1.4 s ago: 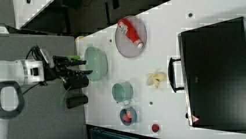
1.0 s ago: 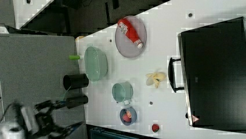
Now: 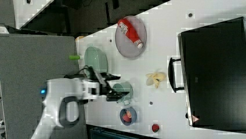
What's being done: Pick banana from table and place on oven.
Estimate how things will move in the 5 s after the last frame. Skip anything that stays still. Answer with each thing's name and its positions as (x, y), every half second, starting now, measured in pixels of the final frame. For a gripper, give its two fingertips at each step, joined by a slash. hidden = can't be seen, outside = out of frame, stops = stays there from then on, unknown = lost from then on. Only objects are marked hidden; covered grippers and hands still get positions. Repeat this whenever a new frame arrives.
yellow peeled toy banana: (157, 78) (157, 78) (158, 77) (158, 77) (133, 75) (108, 73) (107, 72) (128, 72) (181, 76) (206, 77) (205, 74)
black robot gripper: (120, 78)/(129, 93) (132, 77)/(139, 89) (143, 76)/(148, 86) (154, 75)/(158, 82) (130, 74)/(133, 81) (104, 74)/(106, 80) (102, 72)/(104, 79) (121, 72)/(124, 80) (172, 77)/(175, 85) (198, 78)/(201, 86) (200, 75)/(204, 84)

